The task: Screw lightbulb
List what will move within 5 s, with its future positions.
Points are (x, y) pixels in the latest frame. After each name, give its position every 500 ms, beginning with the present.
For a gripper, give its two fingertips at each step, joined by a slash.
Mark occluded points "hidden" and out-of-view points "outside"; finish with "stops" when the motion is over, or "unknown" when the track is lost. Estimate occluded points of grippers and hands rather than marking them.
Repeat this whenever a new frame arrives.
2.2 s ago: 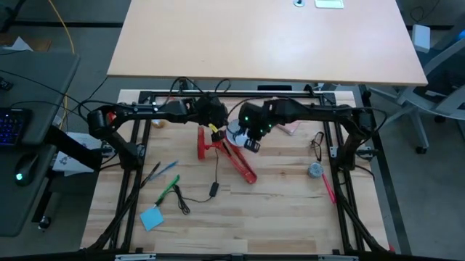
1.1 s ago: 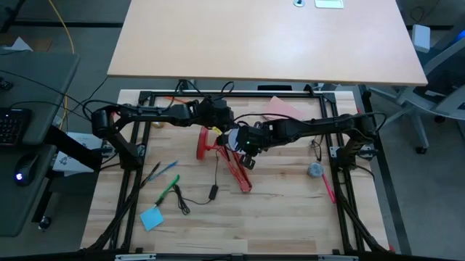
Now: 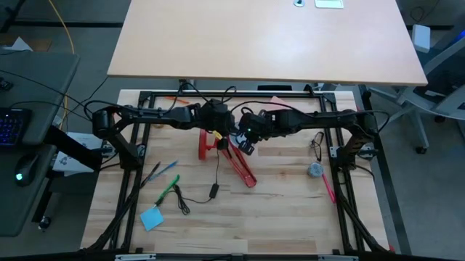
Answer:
red desk lamp: (229, 149) (229, 149) (229, 149) (229, 149) (230, 149) (230, 149) (230, 147) (230, 143) (229, 137) (228, 128) (229, 128)
white light bulb: (243, 136) (242, 136) (243, 136) (244, 137) (244, 137) (244, 135) (244, 133) (244, 129) (243, 123) (242, 115) (242, 114)
black power cord with switch: (198, 195) (198, 195) (198, 195) (198, 195) (198, 195) (198, 195) (198, 194) (198, 192) (198, 189) (195, 182) (195, 182)
robot's left gripper: (238, 131)/(238, 131) (236, 125)/(236, 125) (232, 125)/(232, 125) (237, 139)/(237, 139) (240, 142)/(240, 142) (243, 143)/(243, 143) (244, 140)/(244, 140) (242, 132)/(242, 132) (239, 125)/(239, 125) (232, 109)/(232, 109) (234, 107)/(234, 107)
robot's right gripper: (246, 134)/(246, 134) (245, 130)/(245, 130) (257, 136)/(257, 136) (249, 129)/(249, 129) (249, 128)/(249, 128) (246, 128)/(246, 128) (247, 127)/(247, 127) (247, 126)/(247, 126) (248, 128)/(248, 128) (246, 133)/(246, 133) (252, 108)/(252, 108)

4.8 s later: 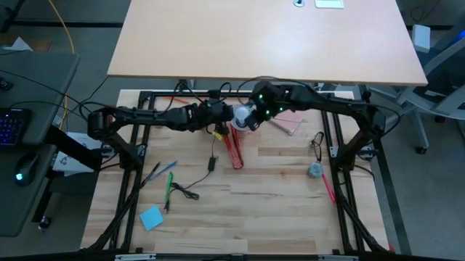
robot's left gripper: (232, 106)/(232, 106) (237, 108)/(237, 108) (241, 108)/(241, 108) (242, 106)/(242, 106) (245, 114)/(245, 114) (242, 110)/(242, 110) (243, 114)/(243, 114) (243, 113)/(243, 113) (243, 112)/(243, 113) (242, 108)/(243, 114) (223, 100)/(227, 107)
robot's right gripper: (250, 118)/(250, 118) (248, 102)/(248, 102) (253, 96)/(253, 96) (254, 95)/(254, 95) (254, 96)/(254, 96) (254, 96)/(254, 96) (255, 96)/(255, 96) (255, 96)/(255, 96) (255, 96)/(255, 96) (255, 96)/(255, 96) (244, 99)/(245, 98)

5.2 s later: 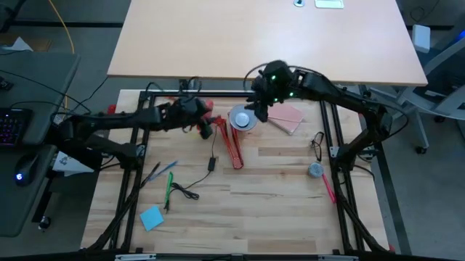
red desk lamp: (229, 128) (229, 128) (229, 128) (229, 128) (229, 128) (231, 144) (231, 151) (231, 155) (232, 155) (238, 157) (251, 162)
white light bulb: (242, 120) (242, 120) (242, 120) (242, 120) (242, 119) (245, 137) (246, 146) (246, 151) (246, 151) (251, 152) (264, 152)
black power cord with switch: (195, 182) (195, 182) (195, 182) (195, 182) (195, 182) (196, 190) (196, 192) (196, 194) (196, 194) (198, 195) (201, 196)
robot's left gripper: (211, 110)/(216, 117) (203, 115)/(208, 121) (222, 141)/(222, 141) (233, 145)/(233, 145) (232, 144)/(232, 144) (233, 165)/(233, 165) (233, 168)/(233, 168) (221, 141)/(221, 141) (199, 129)/(199, 129) (205, 146)/(205, 146) (218, 150)/(218, 150)
robot's right gripper: (245, 107)/(247, 102) (245, 127)/(243, 113) (257, 103)/(261, 89) (281, 90)/(281, 89) (281, 93)/(281, 93) (282, 94)/(282, 94) (271, 111)/(271, 111) (256, 140)/(256, 140) (259, 136)/(259, 136) (274, 146)/(274, 146) (285, 145)/(285, 145)

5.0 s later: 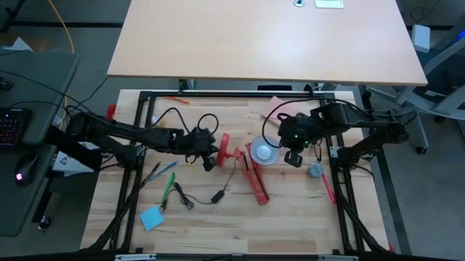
red desk lamp: (251, 162) (259, 162) stops
white light bulb: (264, 152) (273, 153) hidden hidden hidden hidden hidden hidden hidden hidden hidden
robot's left gripper: (218, 150)/(218, 150) (227, 155)/(227, 155) stops
robot's right gripper: (285, 145)/(285, 145) (283, 147)/(284, 146) (283, 162)/(279, 146) (281, 155)/(276, 140) (284, 161)/(279, 146) (280, 157)/(275, 142) (278, 159)/(277, 143) (276, 164)/(274, 147) (278, 161)/(279, 141) (280, 162)/(276, 142) (277, 158)/(274, 141)

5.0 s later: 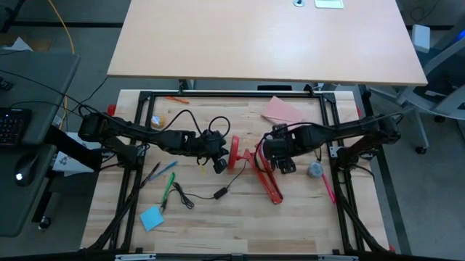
robot's right gripper: (277, 158)/(274, 141) (277, 161)/(273, 144) (277, 161)/(275, 145) (276, 159)/(276, 147) (273, 158)/(279, 148) (269, 157)/(281, 154) (269, 156)/(281, 155) (269, 156)/(281, 155) (266, 156)/(284, 153) (271, 156)/(283, 142) (273, 165)/(273, 145)

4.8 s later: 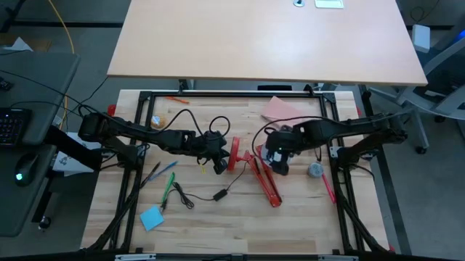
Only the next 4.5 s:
robot's left gripper: (229, 154)/(229, 154) (228, 154)/(228, 154) (228, 154)/(228, 154) (228, 154)/(228, 154) (228, 154)/(228, 154) (227, 154)/(227, 154) (227, 145)/(227, 145) (226, 141)/(226, 141) stops
robot's right gripper: (271, 164)/(275, 146) (278, 158)/(273, 139) (281, 162)/(273, 144) (280, 165)/(269, 148) (278, 163)/(270, 149) (275, 164)/(272, 149) (268, 162)/(278, 151) (266, 159)/(280, 158) (266, 162)/(280, 158) (268, 162)/(285, 156)

